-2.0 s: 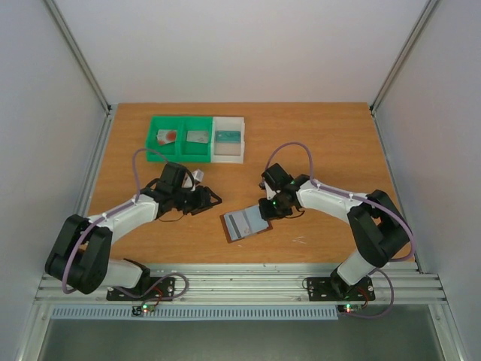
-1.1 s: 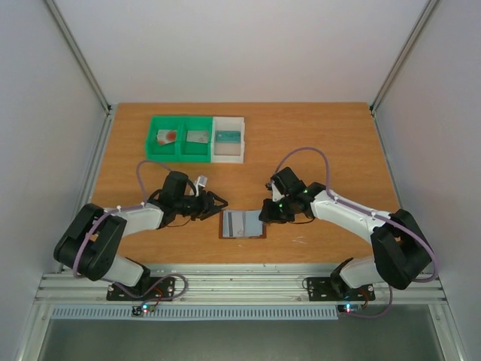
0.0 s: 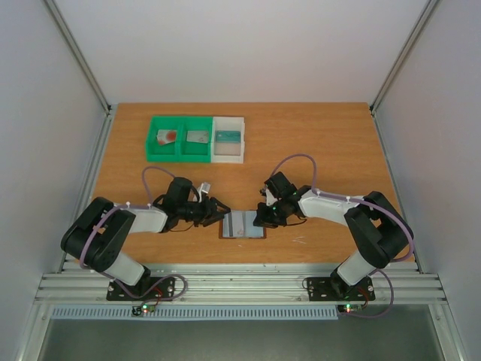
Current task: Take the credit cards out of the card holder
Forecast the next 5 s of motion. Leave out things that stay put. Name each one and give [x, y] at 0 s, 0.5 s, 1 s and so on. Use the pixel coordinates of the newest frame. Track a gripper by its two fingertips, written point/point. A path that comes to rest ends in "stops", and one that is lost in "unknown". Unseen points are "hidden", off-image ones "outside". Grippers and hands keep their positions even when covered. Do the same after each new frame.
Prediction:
white patterned credit card: [234, 224] [234, 224] [236, 223] [240, 221] [245, 222] [247, 223] [252, 223] [252, 223] [250, 223] [247, 222] [244, 222]
robot's left gripper: [224, 216]/[230, 210] [227, 220]/[233, 215] [230, 220]/[235, 215] [233, 218]/[236, 216] [243, 220]/[247, 217] [247, 216]/[252, 213] [243, 215]/[249, 212] [237, 219]/[243, 217] [241, 220]/[246, 217] [244, 218]/[244, 218] [239, 216]/[239, 216]
robot's right gripper: [254, 224]/[256, 224] [255, 224]/[256, 224] [255, 225]/[257, 225] [255, 225]/[256, 225] [258, 221]/[262, 221] [264, 213]/[269, 214] [262, 213]/[267, 213] [256, 215]/[259, 215] [257, 220]/[259, 220] stops

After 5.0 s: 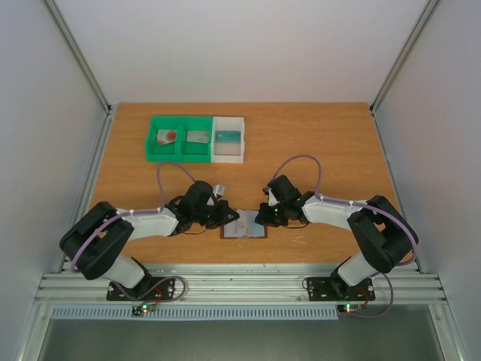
white patterned credit card: [244, 222] [242, 212] [240, 202] [242, 205] [243, 209] [243, 222] [238, 241] [237, 242] [237, 239] [228, 221] [205, 194]
robot's left gripper: [238, 216]/[238, 216] [228, 204]/[228, 204] [232, 197]/[232, 197] [233, 196]/[233, 196] [227, 206]/[230, 204] [224, 224]/[227, 225] [226, 233]/[227, 235] [226, 238]/[226, 238] [226, 236]/[226, 236] [219, 218]/[219, 218] [197, 192]/[197, 192]
robot's right gripper: [257, 220]/[259, 220] [255, 213]/[259, 213] [246, 206]/[252, 210] [245, 207]/[246, 207] [250, 214]/[250, 214] [250, 226]/[250, 226] [244, 244]/[244, 244] [244, 245]/[244, 245] [243, 242]/[249, 234] [247, 226]/[262, 216] [250, 217]/[269, 207]

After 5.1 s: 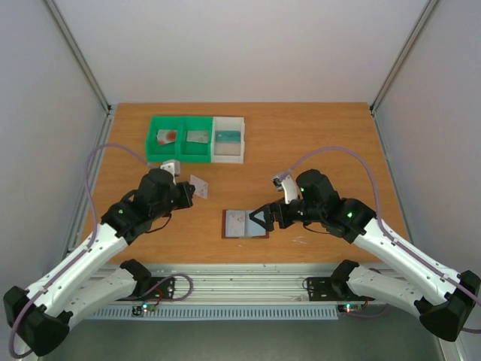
white patterned credit card: [198, 187] [190, 156] [194, 142] [197, 141] [196, 142] [194, 143] [193, 142] [195, 140] [197, 137] stops
robot's left gripper: [192, 187]/[193, 187] [186, 153]/[186, 153] [188, 137]/[188, 137] [193, 135]/[193, 135] [193, 136]/[193, 136] [191, 137]/[191, 137] [192, 137]/[192, 137] [193, 137]/[193, 137] [194, 135]/[194, 135] [194, 136]/[194, 136] [193, 129]/[193, 129]

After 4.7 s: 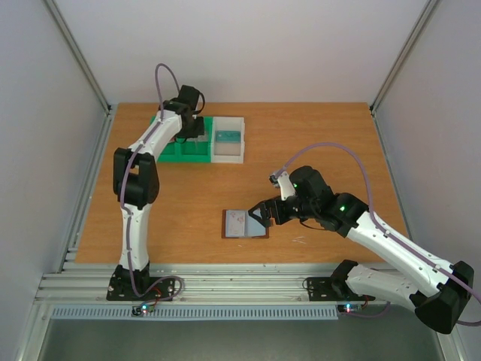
robot's left gripper: [193, 134]/[193, 134] [194, 126]/[194, 126] [192, 124]/[193, 124] [195, 127]/[196, 126] [194, 129]/[198, 128] [191, 127]/[199, 125] [190, 126]/[203, 123] [191, 125]/[204, 122] [202, 171]/[213, 168] [217, 203]/[223, 202] [224, 210]/[227, 209]
robot's right gripper: [249, 213]/[270, 204] [249, 211]/[270, 202] [248, 210]/[269, 201] [247, 210]/[269, 201] [247, 210]/[269, 201] [247, 210]/[269, 201] [253, 202]/[277, 197] [253, 205]/[278, 202] [246, 213]/[262, 212] [243, 217]/[249, 217] [239, 220]/[244, 220]

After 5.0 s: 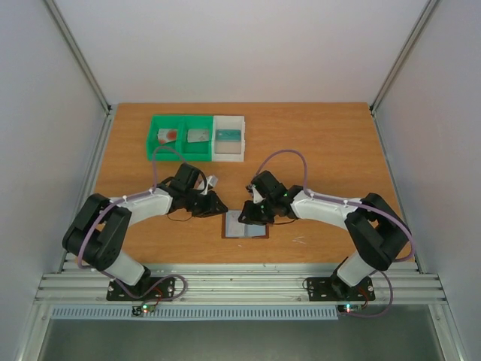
white patterned credit card: [236, 224] [236, 224] [236, 224] [235, 223] [236, 223] [238, 223] [238, 223] [239, 223] [247, 222] [251, 218] [247, 205]
robot's left gripper: [224, 210]/[227, 209] [225, 212]/[225, 212] [229, 219]/[229, 219] [227, 220]/[227, 220] [227, 220]/[227, 220] [227, 220]/[227, 220] [227, 220]/[227, 220] [227, 220]/[227, 220] [226, 220]/[228, 220] [226, 210]/[234, 206] [232, 199]/[237, 195]
robot's right gripper: [239, 220]/[244, 220] [243, 223]/[246, 223] [243, 223]/[246, 223] [242, 223]/[244, 223] [245, 223]/[245, 223] [248, 222]/[249, 223] [244, 221]/[248, 222] [246, 220]/[246, 220] [253, 219]/[253, 219] [256, 215]/[256, 215] [255, 201]/[255, 201]

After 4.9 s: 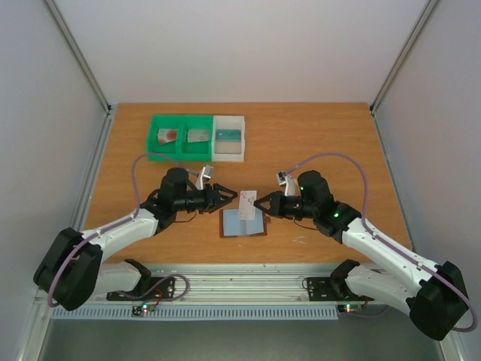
white patterned credit card: [247, 205] [245, 200] [245, 201] [244, 211] [242, 226] [241, 237] [241, 238] [241, 233] [240, 208] [239, 183] [238, 171]
robot's left gripper: [231, 199]/[237, 195] [238, 190]/[238, 186] [240, 188]/[240, 188] [242, 200]/[242, 200] [246, 212]/[246, 212] [243, 224]/[243, 224] [243, 224]/[243, 224] [240, 215]/[243, 218] [220, 187]/[227, 192] [220, 187]/[226, 187] [221, 182]/[223, 181]
robot's right gripper: [255, 203]/[255, 203] [254, 198]/[254, 198] [254, 201]/[256, 202] [261, 199]/[268, 197] [254, 212]/[261, 210] [252, 219]/[257, 217] [247, 229]/[251, 226] [249, 227]/[249, 227] [248, 194]/[248, 194] [250, 174]/[250, 174] [250, 171]/[250, 171]

